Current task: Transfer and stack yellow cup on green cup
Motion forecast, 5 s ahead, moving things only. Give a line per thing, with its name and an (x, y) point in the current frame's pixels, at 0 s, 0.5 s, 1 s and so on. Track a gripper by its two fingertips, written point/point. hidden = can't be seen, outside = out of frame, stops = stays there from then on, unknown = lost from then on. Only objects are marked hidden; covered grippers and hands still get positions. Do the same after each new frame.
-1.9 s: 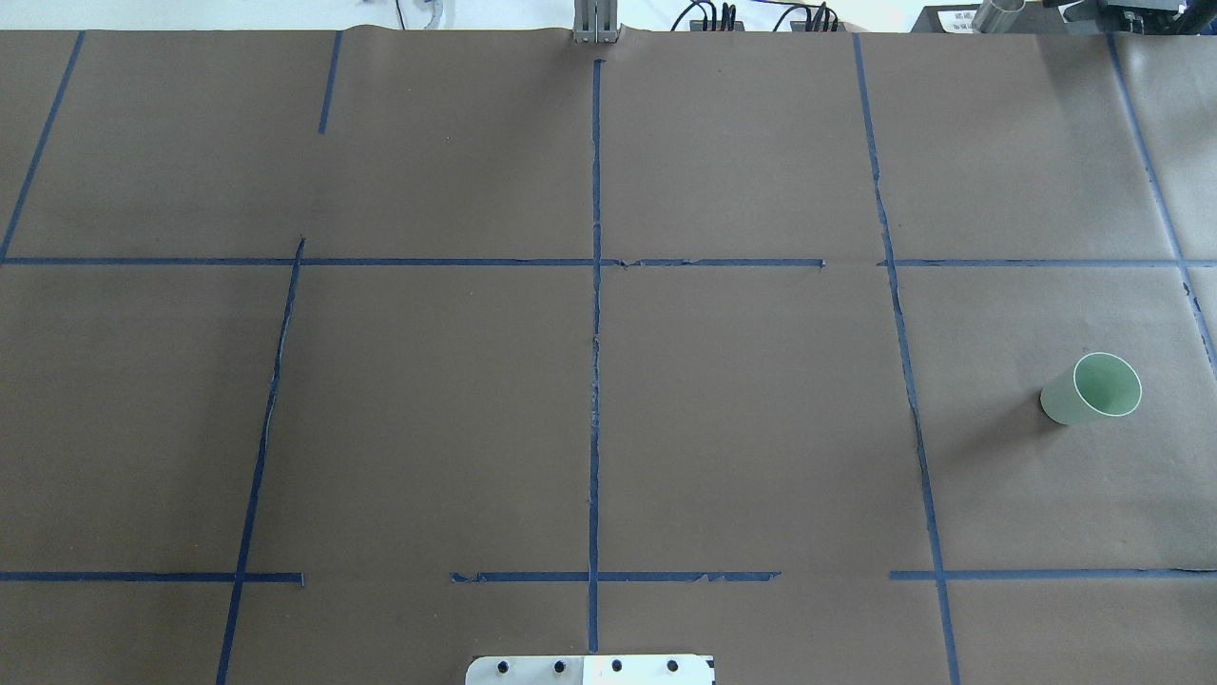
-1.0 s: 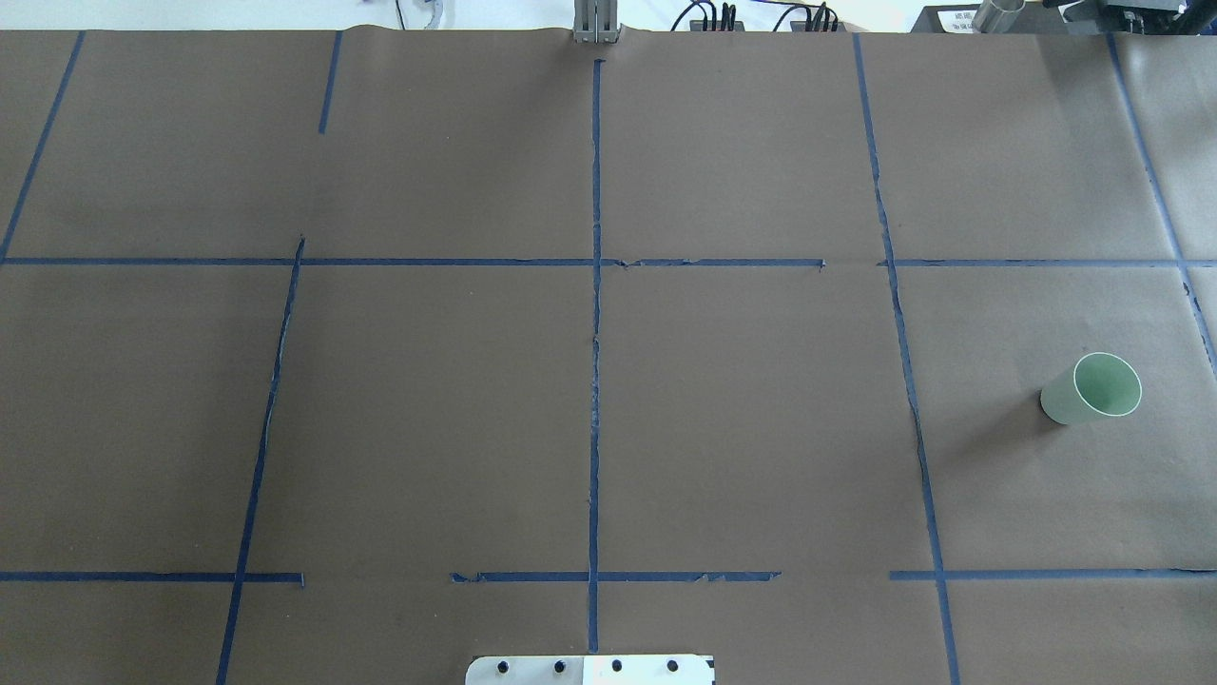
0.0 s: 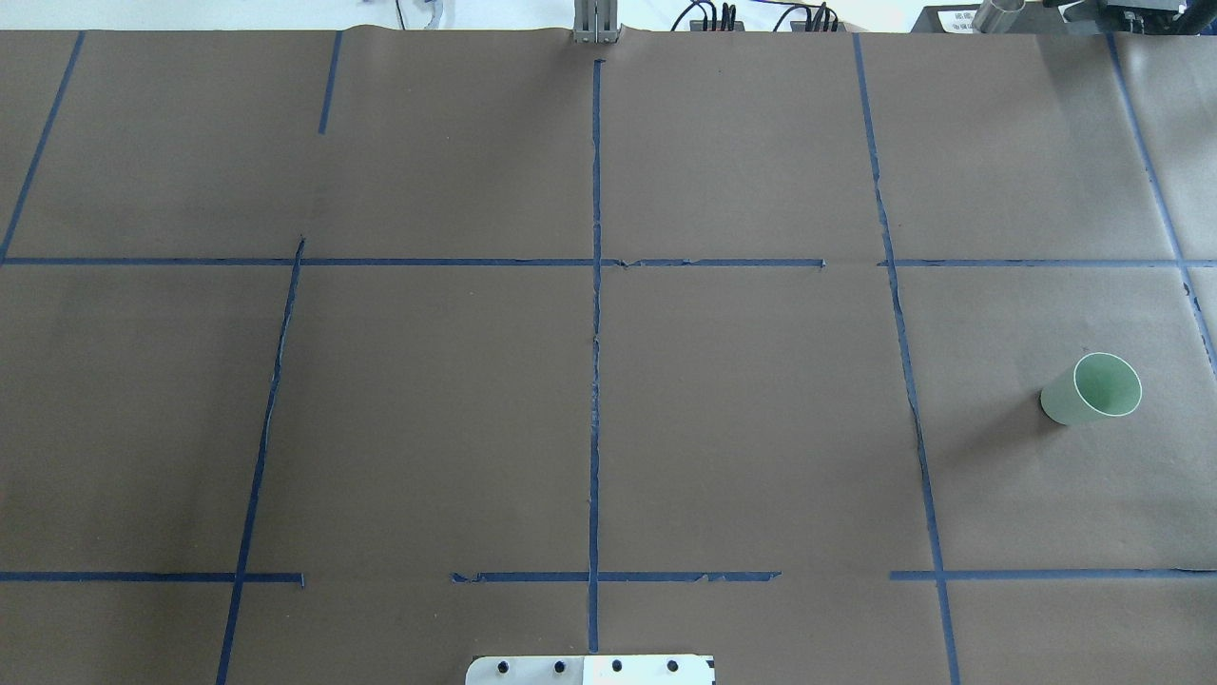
robot's left gripper: outside outside outside/(11, 378) outside/(4, 403) outside outside outside outside outside outside outside

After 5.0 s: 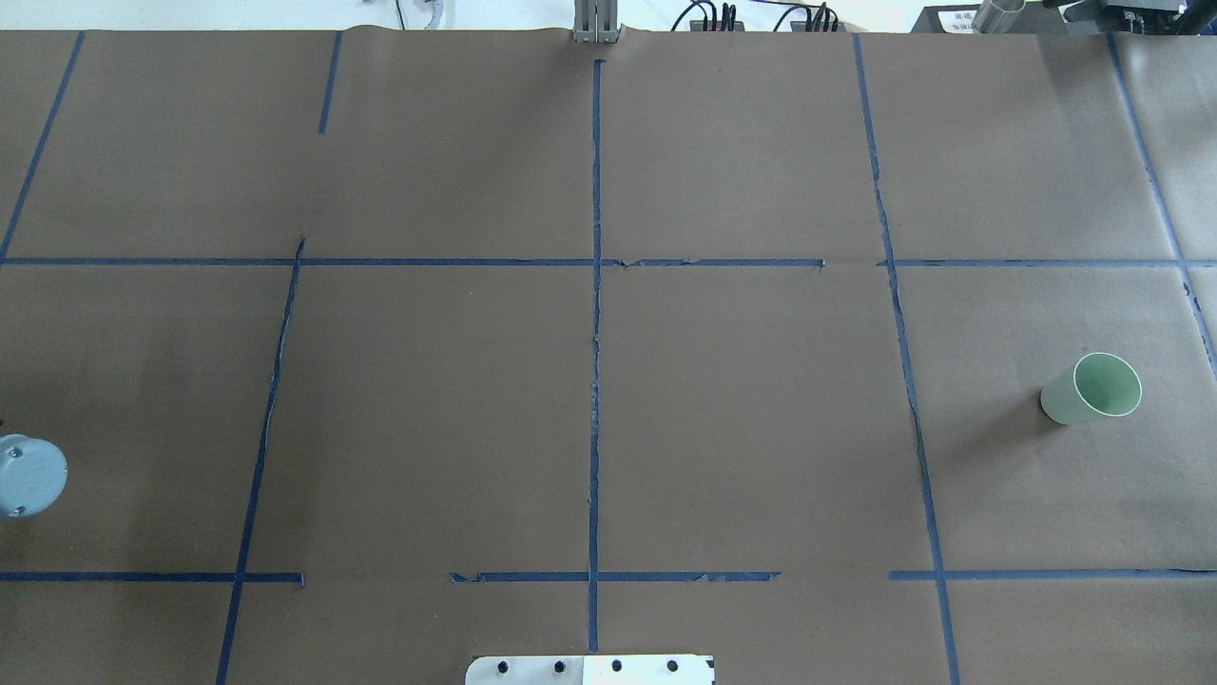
yellow cup: hidden hidden hidden (333, 156) (505, 236) (597, 320) (619, 359) (628, 371) (632, 375) (639, 377) (643, 379)
robot's left gripper: outside outside (142, 211)/(204, 201) (316, 154)/(377, 162) (490, 238)/(542, 265) (585, 311)/(626, 354) (605, 348)/(643, 394) (614, 359)/(652, 406) (620, 362)/(658, 409) (629, 365)/(668, 413) (633, 364)/(675, 416)
robot's right gripper: outside outside (1189, 276)/outside (1074, 223)/(1136, 210) (905, 192)/(972, 200) (722, 264)/(796, 277) (659, 321)/(736, 337) (642, 362)/(718, 375) (635, 384)/(710, 395) (638, 394)/(695, 402) (660, 400)/(667, 401)

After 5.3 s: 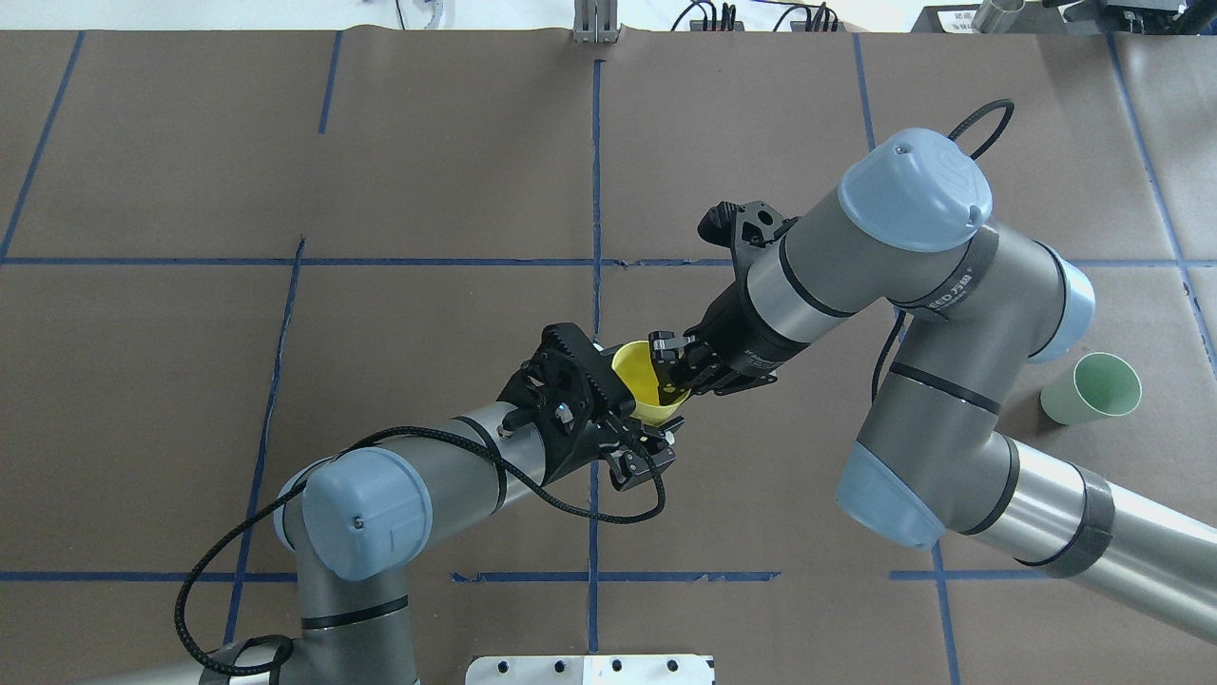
yellow cup: (646, 381) (656, 370) (716, 286) (876, 300) (1043, 322) (1128, 343) (1137, 361) (1124, 373) (1107, 382) stops
robot's left gripper: (627, 356)/(678, 419) (627, 352)/(682, 419) (628, 352)/(683, 418) (623, 352)/(682, 415) (612, 350)/(674, 404) (607, 350)/(670, 401) (607, 351)/(669, 401) (606, 351)/(669, 401) (600, 344)/(664, 394) (554, 307)/(617, 351) (442, 265)/(504, 302)
robot's right gripper: (662, 399)/(667, 400) (673, 379)/(678, 380) (734, 303)/(738, 304) (919, 259)/(923, 260) (1109, 313)/(1113, 314) (1165, 363)/(1169, 364) (1166, 376)/(1170, 377) (1156, 375)/(1174, 381) (1131, 362)/(1203, 384) (1129, 325)/(1209, 350) (1202, 293)/outside

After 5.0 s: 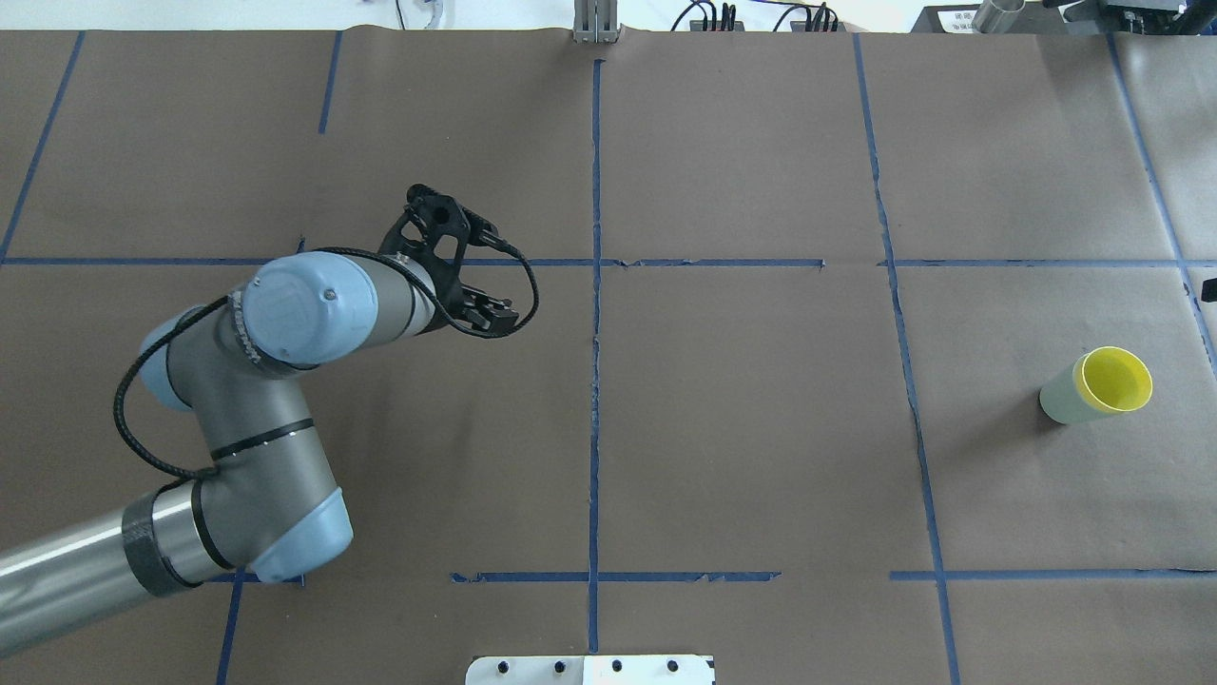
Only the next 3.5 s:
robot's left gripper: (442, 265)/(504, 302) (266, 214)/(333, 240) (21, 156)/(95, 183) outside outside outside outside outside
robot's right gripper: (1202, 293)/outside outside outside outside outside outside outside outside

